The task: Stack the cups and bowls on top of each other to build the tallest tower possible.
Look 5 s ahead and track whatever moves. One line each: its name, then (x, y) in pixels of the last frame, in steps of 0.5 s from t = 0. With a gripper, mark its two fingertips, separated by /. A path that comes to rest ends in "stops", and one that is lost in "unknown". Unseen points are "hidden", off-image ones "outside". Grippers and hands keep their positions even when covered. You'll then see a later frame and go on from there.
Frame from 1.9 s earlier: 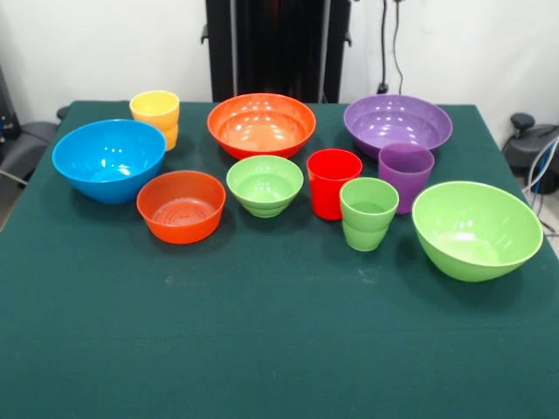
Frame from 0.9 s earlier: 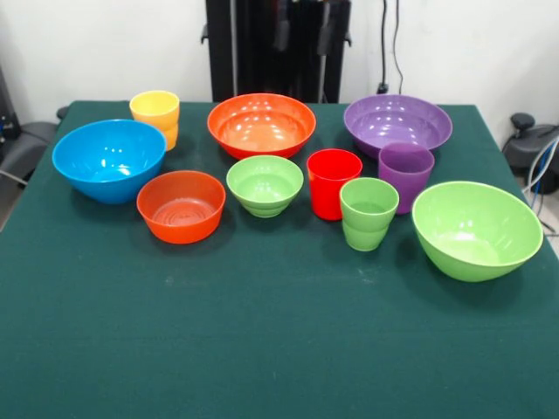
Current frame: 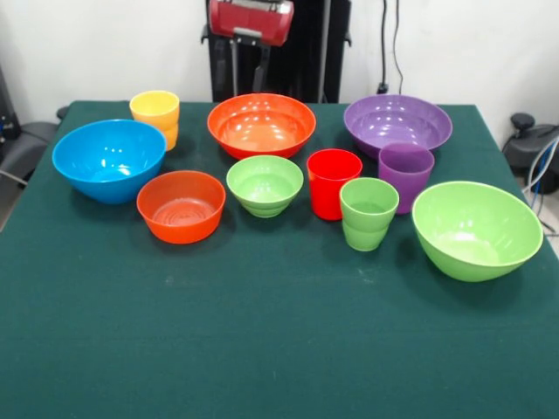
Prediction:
gripper: (256, 90)/(227, 84) (248, 107)/(221, 100) (222, 110)/(197, 103) (178, 122)/(153, 113) (169, 143)/(144, 132) (188, 166)/(163, 154) (205, 179)/(182, 166) (219, 184)/(196, 170) (230, 189)/(208, 174) (236, 197)/(215, 182) (239, 207)/(219, 193)

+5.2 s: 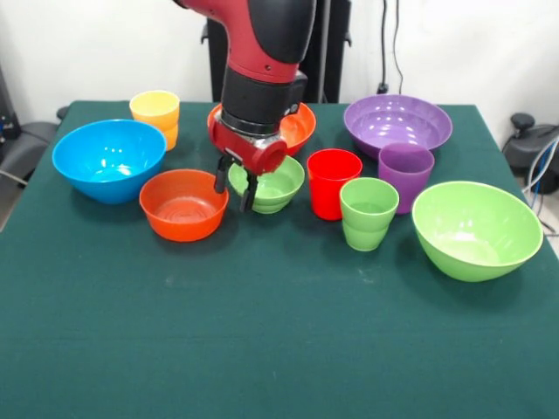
small green bowl: (266, 182) (282, 181) (291, 179) stops
small orange bowl: (184, 204) (206, 198) (218, 204) stops
red cup: (334, 183) (344, 181) (351, 179) stops
gripper: (241, 208)/(222, 193) (260, 209)/(241, 195) (277, 209)/(256, 194) (278, 199)/(257, 185) (262, 180)/(240, 166) (248, 172)/(228, 157) (268, 172)/(249, 157) (288, 176)/(270, 162) (288, 177)/(271, 163) (283, 182)/(266, 167) (281, 191)/(264, 176)

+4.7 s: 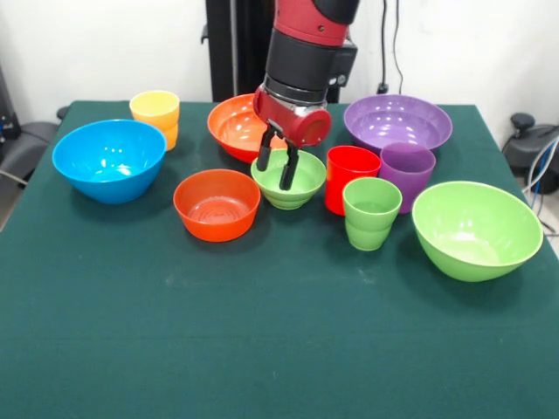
small green bowl: (288, 178) (288, 178) (288, 178) (288, 179) (288, 180) (275, 180) (273, 180) (270, 182) (263, 190) (261, 201) (264, 210)
small orange bowl: (217, 204) (217, 204) (217, 204) (216, 205) (216, 205) (204, 210) (202, 211) (197, 214) (187, 220) (181, 223) (181, 223)
gripper: (280, 184)/(264, 170) (282, 195)/(266, 181) (301, 209)/(284, 194) (314, 218)/(297, 202) (310, 219)/(293, 204) (291, 212)/(286, 208) (289, 211)/(285, 207) (288, 210)/(284, 207) (284, 211)/(283, 210) (282, 220)/(282, 220) (284, 228)/(284, 228)

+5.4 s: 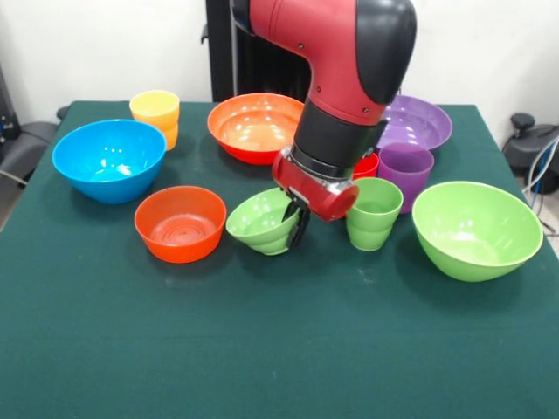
small green bowl: (265, 221) (256, 235) (246, 244) (258, 249) (303, 265) (347, 289) (330, 299) (282, 290) (238, 280) (231, 276) (234, 277)
gripper: (284, 237)/(284, 237) (287, 254)/(287, 254) (271, 268)/(271, 268) (277, 270)/(277, 270) (308, 282)/(308, 282) (386, 308)/(386, 308) (383, 330)/(383, 330) (343, 329)/(343, 329) (288, 318)/(288, 318) (270, 307)/(270, 307) (271, 307)/(271, 307)

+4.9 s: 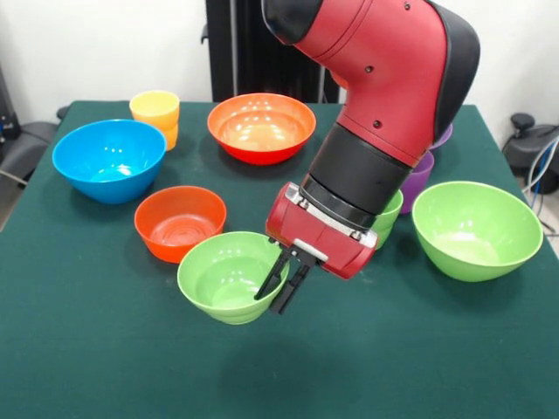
small green bowl: (233, 277) (238, 277) (239, 273) (242, 271) (241, 265) (249, 261) (248, 262) (242, 262) (230, 256) (219, 251) (217, 256)
gripper: (272, 307)/(272, 307) (277, 307)/(277, 307) (278, 304)/(278, 304) (280, 301)/(280, 301) (279, 296)/(279, 296) (288, 292)/(288, 292) (286, 292)/(286, 292) (279, 294)/(279, 294) (266, 288)/(266, 288) (251, 283)/(251, 283) (248, 287)/(248, 287)

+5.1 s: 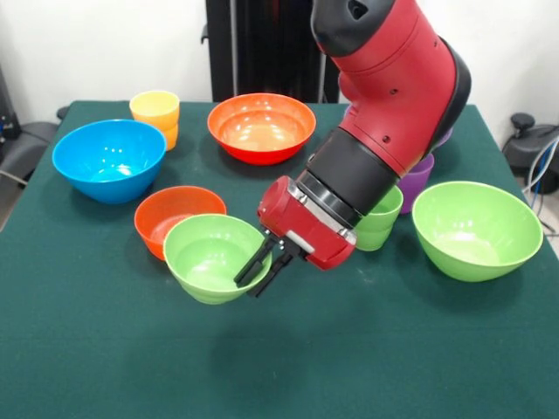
small green bowl: (217, 258) (219, 262) (217, 271) (228, 289) (238, 303) (256, 338) (259, 350) (245, 327) stops
gripper: (250, 290)/(250, 290) (252, 294)/(252, 294) (248, 302)/(248, 302) (260, 317)/(260, 317) (273, 337)/(273, 337) (288, 332)/(279, 327) (298, 321)/(262, 300) (297, 319)/(261, 297) (302, 318)/(265, 297) (312, 319)/(275, 298) (341, 304)/(304, 286)

